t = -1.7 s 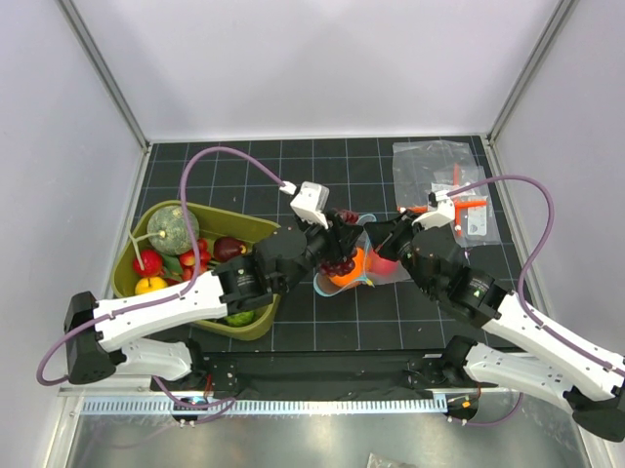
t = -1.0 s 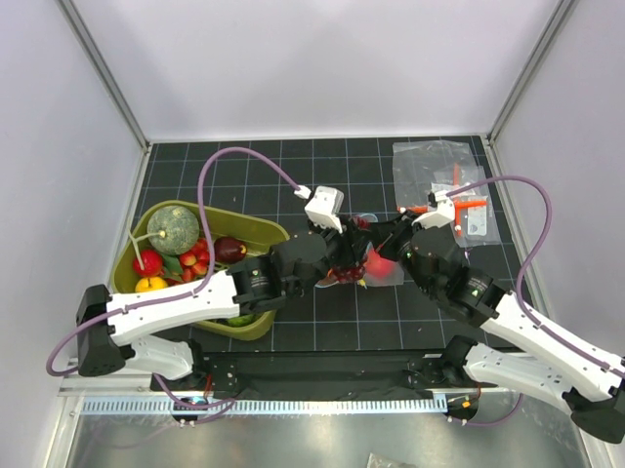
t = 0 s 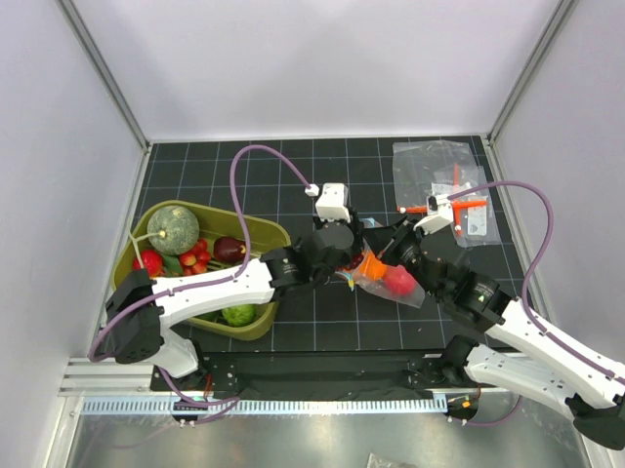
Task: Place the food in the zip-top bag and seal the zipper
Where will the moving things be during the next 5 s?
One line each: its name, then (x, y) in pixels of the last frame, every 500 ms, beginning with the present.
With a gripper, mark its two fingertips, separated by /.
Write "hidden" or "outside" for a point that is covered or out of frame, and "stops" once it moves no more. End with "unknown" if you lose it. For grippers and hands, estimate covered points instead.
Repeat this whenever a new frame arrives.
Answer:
clear zip-top bag with blue zipper: (381, 268) (347, 266) (343, 271) (346, 273) (354, 272) (360, 271) (365, 266) (373, 265) (378, 263) (382, 261) (383, 261)
bunch of dark red grapes: (349, 254) (323, 253) (333, 258) (343, 260) (346, 257) (345, 252) (343, 248) (339, 250) (342, 255) (345, 260) (346, 261)
round orange: (372, 266) (335, 269) (324, 285) (328, 290) (340, 289) (350, 291) (357, 288) (367, 285) (376, 283) (385, 280) (386, 280)
pinkish red apple: (398, 280) (362, 279) (356, 284) (360, 286) (373, 284) (383, 282) (388, 280) (396, 276) (403, 271) (411, 267) (411, 266)
small orange fruit piece: hidden (309, 276) hidden hidden hidden (358, 260) (359, 257) (363, 254) (370, 254) (376, 254) (377, 254)
robot's left gripper: (352, 222)/(362, 223) (327, 220)/(338, 221) (332, 224)/(343, 226) (342, 228)/(355, 230) (341, 223)/(375, 232) (318, 223)/(353, 232) (305, 255)/(326, 260) (309, 269)/(327, 270) (331, 271)/(339, 271) (320, 265)/(338, 265) (308, 263)/(340, 263)
robot's right gripper: (364, 231)/(365, 231) (338, 231)/(338, 231) (347, 235)/(347, 235) (358, 237)/(358, 237) (367, 238)/(367, 238) (368, 235)/(368, 235) stops

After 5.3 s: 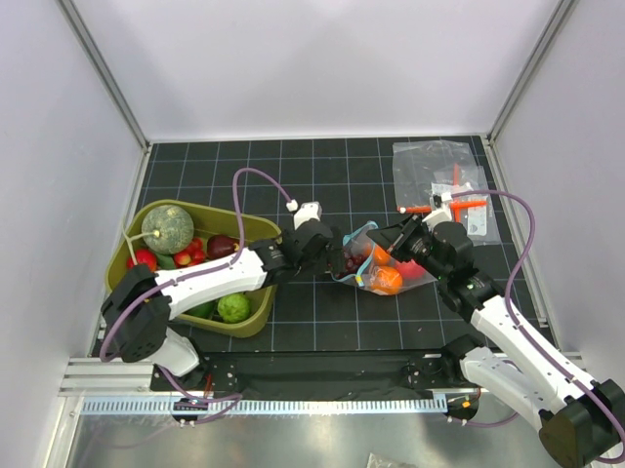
clear zip-top bag with blue zipper: (383, 261) (385, 261) (394, 263) (391, 263) (391, 263) (393, 264) (395, 265) (397, 265) (397, 265) (390, 267) (358, 267)
bunch of dark red grapes: (348, 261) (351, 264) (352, 268) (345, 267) (347, 269) (352, 271) (356, 272) (362, 273) (365, 273) (358, 273) (349, 273)
round orange: (386, 280) (390, 280) (408, 277) (397, 280) (399, 279) (402, 279) (406, 279) (407, 279) (409, 278) (401, 280) (369, 279)
pinkish red apple: (411, 266) (414, 266) (423, 266) (421, 269) (422, 270) (424, 268) (425, 267) (426, 266) (427, 266) (424, 268) (382, 261)
small orange fruit piece: (378, 254) (383, 254) hidden (393, 258) (394, 258) hidden hidden hidden hidden (391, 259) (352, 254)
robot's left gripper: (311, 262)/(344, 260) (324, 257)/(354, 253) (346, 254)/(351, 253) (330, 252)/(346, 252) (305, 248)/(337, 255) (310, 250)/(335, 273) (318, 255)/(337, 284) (325, 270)/(339, 300) (339, 278)/(342, 284) (343, 274)/(346, 279) (343, 267)/(346, 272)
robot's right gripper: (370, 232)/(370, 232) (370, 232)/(370, 232) (370, 233)/(370, 234) (369, 232)/(369, 233) (371, 235)/(371, 235) (373, 240)/(373, 240) (377, 244)/(377, 244) (376, 245)/(377, 245) (376, 246)/(376, 246) (373, 246)/(373, 246) (352, 242)/(352, 243)

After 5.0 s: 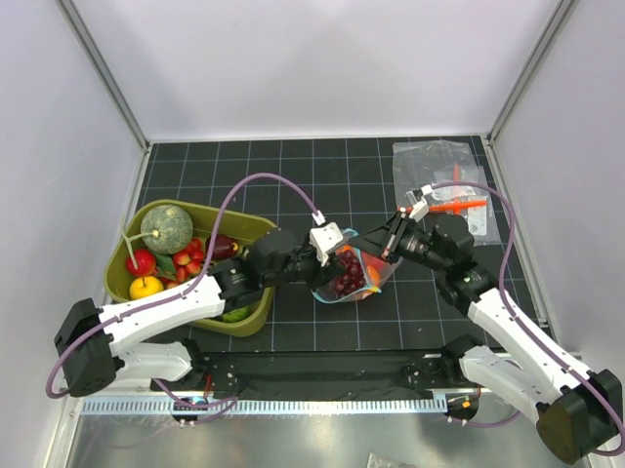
clear zip-top bag with blue zipper: (355, 267) (353, 267) (357, 266) (357, 263) (357, 260) (351, 247) (342, 240) (338, 240) (335, 242) (340, 244) (342, 245)
bunch of dark red grapes: (348, 273) (343, 271) (342, 269) (341, 262) (343, 261) (343, 249) (333, 249) (327, 252) stops
round orange: (366, 279) (364, 274) (366, 277) (359, 282) (363, 278) (359, 266) (351, 255) (346, 254) (341, 253) (340, 251) (346, 257)
pinkish red apple: (378, 260) (377, 258) (385, 260) (384, 269) (387, 264) (381, 257) (372, 245) (366, 242) (365, 247) (369, 251) (373, 252)
small orange fruit piece: (348, 254) hidden hidden (358, 249) (355, 244) (353, 231) (351, 223) (352, 223) (353, 225) (353, 228) (346, 229)
robot's left gripper: (344, 264)/(347, 269) (340, 251)/(348, 260) (338, 246)/(355, 260) (321, 242)/(342, 259) (313, 233)/(335, 248) (317, 225)/(317, 225) (311, 221)/(311, 221) (305, 221)/(305, 221) (302, 222)/(302, 222) (304, 225)/(304, 225) (305, 228)/(305, 228)
robot's right gripper: (349, 241)/(349, 241) (342, 238)/(342, 238) (346, 234)/(346, 234) (355, 229)/(355, 229) (355, 230)/(356, 230) (362, 230)/(362, 230) (360, 241)/(375, 239) (332, 273)/(346, 262) (334, 273)/(349, 261) (317, 303)/(331, 286) (335, 276)/(336, 275)

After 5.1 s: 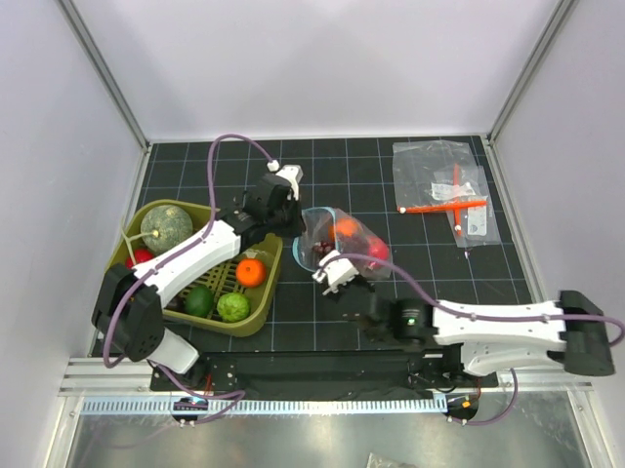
clear zip-top bag with blue zipper: (342, 245) (331, 268) (320, 292) (317, 299) (312, 299) (312, 295) (318, 294) (319, 294) (323, 293) (331, 293) (330, 296)
bunch of dark red grapes: (328, 254) (320, 274) (313, 293) (310, 300) (308, 299) (313, 294) (317, 294) (318, 294) (319, 294) stops
round orange: (347, 257) (339, 283) (331, 308) (329, 315) (328, 316) (334, 314) (338, 311) (335, 308) (336, 308) (342, 314) (341, 319)
pinkish red apple: (374, 253) (359, 270) (344, 287) (339, 291) (337, 290) (338, 290) (334, 282) (333, 280) (340, 284) (365, 299) (367, 307)
small orange fruit piece: (345, 229) (327, 255) (310, 281) hidden (304, 289) (303, 290) (306, 292) (307, 292) (308, 292) hidden hidden
robot's left gripper: (304, 227)/(304, 227) (276, 200)/(295, 201) (287, 227)/(316, 248) (318, 244)/(335, 275) (337, 262)/(337, 262) (329, 255)/(329, 255) (328, 256)/(328, 256) (328, 256)/(328, 256) (329, 258)/(329, 258) (332, 238)/(346, 271) (350, 242)/(357, 279)
robot's right gripper: (337, 273)/(339, 272) (339, 279)/(341, 277) (356, 291)/(357, 290) (356, 292)/(357, 291) (348, 289)/(349, 287) (341, 292)/(357, 274) (349, 285)/(368, 268) (349, 273)/(364, 260) (348, 276)/(349, 274) (352, 269)/(354, 267) (352, 279)/(354, 277)

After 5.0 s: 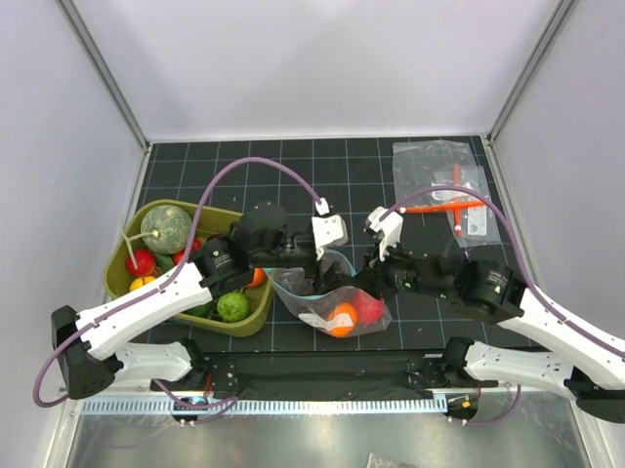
clear zip-top bag with blue zipper: (330, 296) (335, 303) (332, 304) (332, 303) (331, 302) (330, 303) (341, 299) (372, 286) (382, 267) (355, 254) (328, 248)
bunch of dark red grapes: (324, 292) (330, 297) (329, 301) (327, 300) (327, 301) (327, 305) (337, 300) (362, 286) (369, 270) (341, 264) (321, 266)
round orange: (341, 320) (340, 321) (338, 324) (338, 321) (338, 323) (338, 326) (351, 323) (383, 306) (392, 281) (369, 268) (344, 255)
pinkish red apple: (367, 307) (368, 312) (366, 315) (365, 311) (365, 312) (365, 316) (376, 308) (401, 286) (404, 261) (369, 246) (331, 238)
robot's left gripper: (350, 244)/(357, 280) (355, 277)/(355, 280) (346, 280)/(346, 280) (343, 280)/(343, 280) (343, 272)/(345, 293) (348, 287)/(348, 291) (350, 284)/(350, 284) (349, 264)/(349, 264) (334, 250)/(334, 250) (302, 255)/(302, 256) (288, 270)/(296, 275)
robot's right gripper: (352, 280)/(354, 278) (357, 285)/(359, 283) (348, 294)/(361, 271) (353, 284)/(356, 278) (351, 282)/(351, 282) (348, 290)/(348, 290) (362, 280)/(362, 280) (432, 249)/(432, 249) (452, 244)/(452, 244) (405, 209)/(405, 209) (331, 190)/(332, 189)

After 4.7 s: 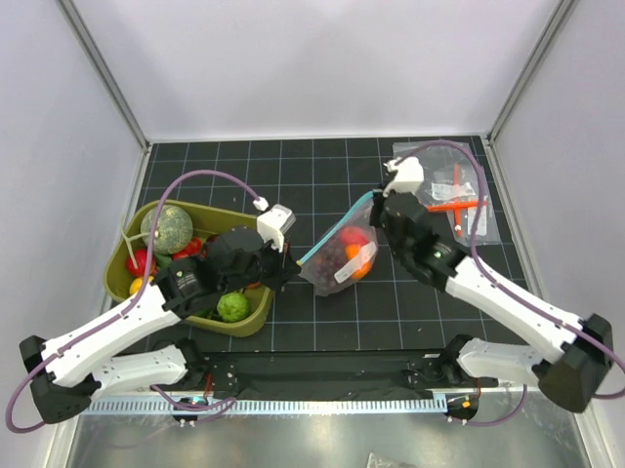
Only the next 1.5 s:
clear zip-top bag with blue zipper: (343, 250) (318, 248) (348, 252) (371, 255)
bunch of dark red grapes: (329, 262) (316, 269) (343, 269) (363, 269)
round orange: (357, 262) (334, 251) (334, 258) (334, 263)
pinkish red apple: (355, 240) (315, 237) (329, 236) (341, 236)
robot's left gripper: (299, 267)/(300, 267) (259, 252)/(289, 261) (230, 233)/(267, 233) (222, 240)/(257, 240)
robot's right gripper: (376, 195)/(376, 195) (312, 196)/(337, 189) (373, 193)/(408, 197) (398, 209)/(431, 220)

